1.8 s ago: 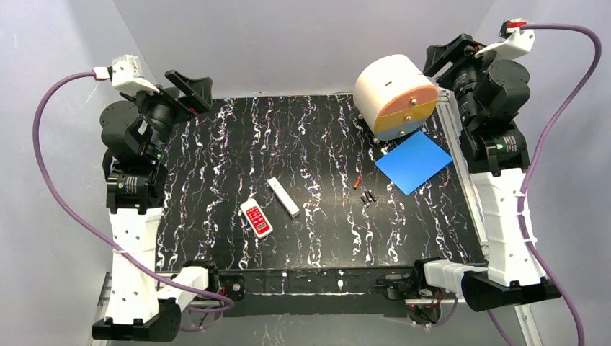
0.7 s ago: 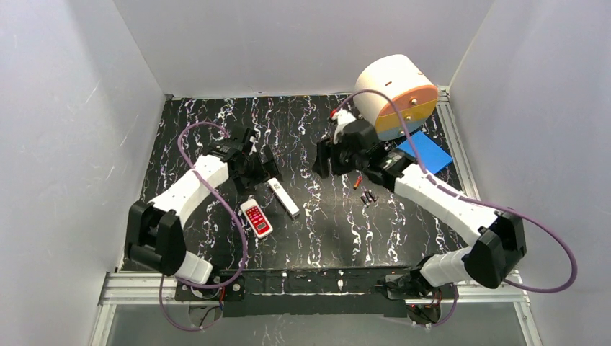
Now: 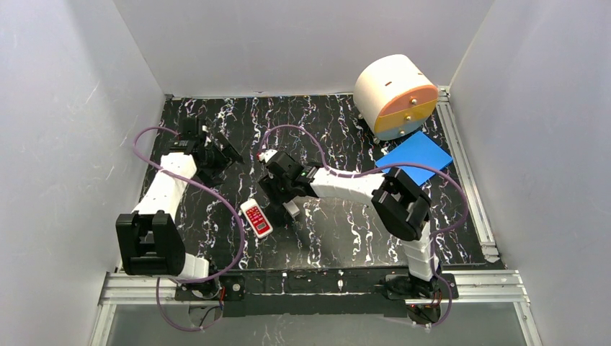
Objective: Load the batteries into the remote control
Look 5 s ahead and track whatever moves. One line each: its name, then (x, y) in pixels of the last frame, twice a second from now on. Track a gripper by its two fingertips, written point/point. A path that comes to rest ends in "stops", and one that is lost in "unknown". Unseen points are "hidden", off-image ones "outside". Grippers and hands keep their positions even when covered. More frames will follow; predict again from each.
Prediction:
white remote control: (284, 197) (286, 196) (290, 188) (302, 159) (294, 159) (293, 159) (293, 160) (291, 132) (290, 108) stops
white battery cover: (284, 196) (286, 195) (290, 188) (302, 159) (294, 159) (293, 159) (293, 160) (292, 131) (290, 106) stops
robot's left gripper: (225, 181)/(242, 162) (220, 181)/(235, 162) (227, 171)/(243, 155) (253, 141)/(261, 134) (278, 146)/(277, 145) (283, 150)/(281, 150) (284, 153)/(283, 153) (282, 126)/(283, 129) (279, 100)/(281, 106) stops
robot's right gripper: (272, 203)/(286, 193) (284, 201)/(292, 195) (286, 199)/(293, 193) (299, 165)/(304, 162) (292, 165)/(294, 162) (292, 163)/(292, 161) (293, 166)/(294, 163) (315, 119)/(318, 122) (302, 101)/(295, 114) (303, 93)/(298, 100) (307, 100)/(301, 107)

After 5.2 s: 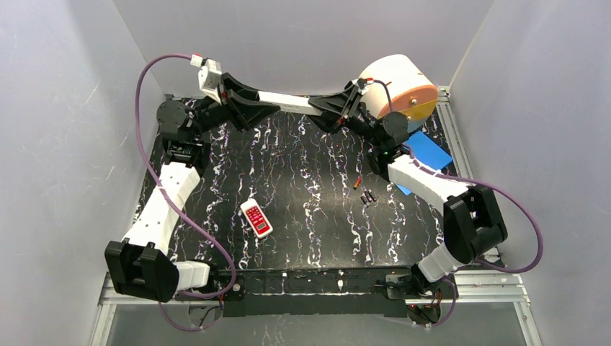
white remote control: (290, 103) (287, 99) (290, 106) (292, 110) (292, 112) (285, 109) (285, 113) (284, 114) (284, 119) (283, 131) (278, 139)
white battery cover: (290, 100) (287, 97) (290, 104) (292, 109) (292, 110) (285, 107) (285, 111) (284, 113) (286, 114) (291, 127) (292, 157)
robot's left gripper: (277, 98)/(279, 104) (273, 95)/(276, 101) (277, 103)/(278, 110) (278, 105)/(279, 111) (276, 105)/(277, 111) (271, 106)/(272, 112) (272, 109)/(273, 115) (271, 111)/(273, 118) (271, 114)/(272, 120) (270, 128)/(272, 134) (268, 137)/(270, 141)
robot's right gripper: (310, 98)/(304, 107) (317, 90)/(304, 106) (294, 100)/(290, 107) (300, 104)/(295, 110) (306, 104)/(300, 113) (311, 96)/(307, 108) (310, 111)/(315, 121) (310, 112)/(311, 117) (312, 114)/(312, 114) (330, 112)/(330, 112) (315, 146)/(315, 146)

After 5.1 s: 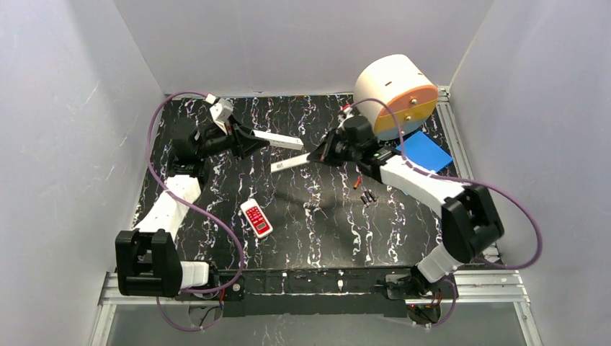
white remote control: (278, 140) (273, 140) (279, 145) (279, 143) (273, 137) (268, 131) (265, 127) (267, 132) (265, 135) (261, 132) (266, 139)
white battery cover: (292, 162) (304, 188) stops
robot's left gripper: (267, 136)/(269, 141) (262, 137)/(265, 141) (268, 140)/(270, 145) (279, 149)/(278, 154) (278, 136)/(280, 153) (258, 111)/(267, 103) (262, 123)/(269, 111) (269, 120)/(270, 117) (264, 116)/(266, 114) (262, 118)/(264, 117) (274, 124)/(275, 125)
robot's right gripper: (310, 156)/(310, 156) (321, 183)/(331, 184) (304, 165)/(320, 155) (290, 179)/(296, 161) (297, 180)/(299, 172) (279, 158)/(287, 150) (272, 147)/(281, 141) (269, 155)/(278, 149) (291, 150)/(314, 141) (354, 157)/(371, 161) (358, 170)/(373, 174)

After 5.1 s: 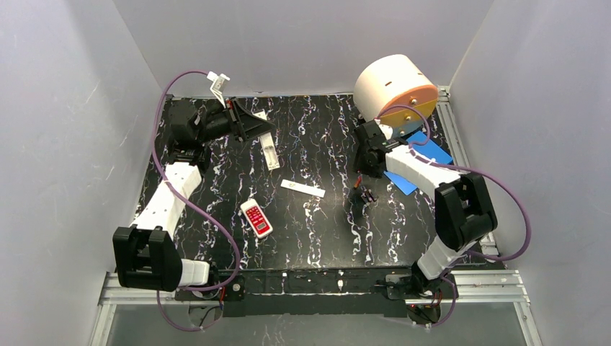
white remote control: (267, 141) (267, 140) (268, 139) (269, 138) (276, 129) (278, 117) (278, 113) (277, 114) (277, 120) (278, 128) (279, 129)
red and orange battery: (358, 182) (358, 182) (358, 182) (357, 179) (334, 133) (299, 115) (279, 125) (281, 125) (281, 131) (281, 138) (282, 139)
robot's left gripper: (275, 125)/(275, 125) (275, 124)/(276, 125) (275, 123)/(276, 124) (275, 122)/(276, 122) (283, 115)/(283, 114) (284, 99)/(284, 98) (284, 97)/(283, 96) (284, 98)/(284, 97) (284, 109)/(284, 108) (285, 114)/(286, 113) (288, 117)/(288, 115)
robot's right gripper: (358, 170)/(371, 174) (357, 177)/(366, 180) (357, 179)/(362, 180) (357, 178)/(360, 178) (327, 116)/(331, 116) (292, 102)/(295, 101) (275, 118)/(279, 115) (278, 119)/(282, 116) (280, 129)/(286, 125) (281, 145)/(287, 141) (282, 146)/(287, 142)

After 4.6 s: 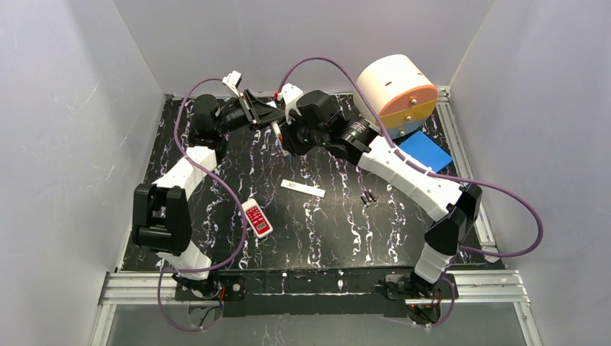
white remote control: (278, 129) (279, 129) (281, 129) (282, 126) (282, 122) (282, 118) (282, 116) (282, 110) stops
red and orange battery: (281, 139) (282, 139) (284, 139) (285, 137) (286, 133) (286, 130) (287, 129) (288, 123) stops
robot's left gripper: (285, 115)/(286, 113) (288, 117)/(289, 116) (287, 114)/(288, 113) (289, 113)/(289, 111) (288, 109)/(288, 107) (287, 104)/(287, 102) (287, 102)/(286, 100) (285, 95)/(285, 93) stops
robot's right gripper: (282, 146)/(287, 141) (282, 147)/(287, 143) (283, 142)/(286, 140) (286, 136)/(288, 134) (283, 130)/(286, 129) (281, 131)/(288, 127) (275, 130)/(294, 121) (293, 105)/(315, 110) (294, 103)/(307, 118) (283, 109)/(293, 124) (279, 111)/(286, 122)

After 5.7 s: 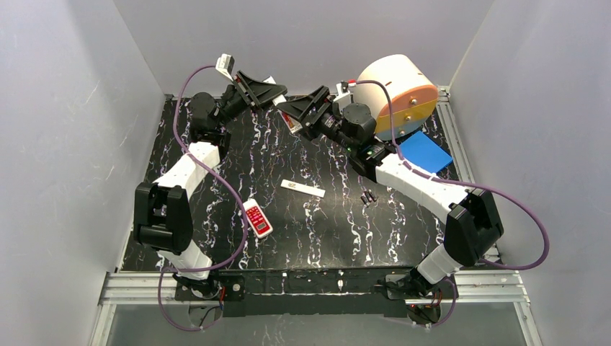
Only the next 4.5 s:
white remote control: (284, 105) (284, 106) (284, 106) (283, 116) (283, 127) (283, 127) (283, 127) (283, 127) (282, 131) (285, 135)
red and orange battery: (289, 119) (289, 119) (289, 119) (287, 130) (286, 141) (285, 141) (285, 141) (285, 141) (285, 146) (288, 150)
black battery: (364, 200) (364, 200) (364, 200) (364, 200) (364, 200) (364, 200) (364, 200) (364, 200) (357, 192) (335, 164)
robot's left gripper: (287, 89)/(286, 87) (287, 90)/(287, 88) (287, 90)/(287, 88) (287, 94)/(287, 92) (288, 112)/(288, 111) (289, 113)/(289, 112) (289, 113)/(289, 112) (289, 113)/(289, 111) (287, 116)/(288, 114) (289, 120)/(290, 118)
robot's right gripper: (280, 103)/(287, 118) (286, 111)/(290, 118) (286, 114)/(289, 118) (314, 103)/(323, 112) (358, 161)/(370, 161) (359, 198)/(369, 195) (360, 203)/(368, 200) (362, 203)/(365, 202) (357, 194)/(359, 193) (335, 162)/(337, 162)

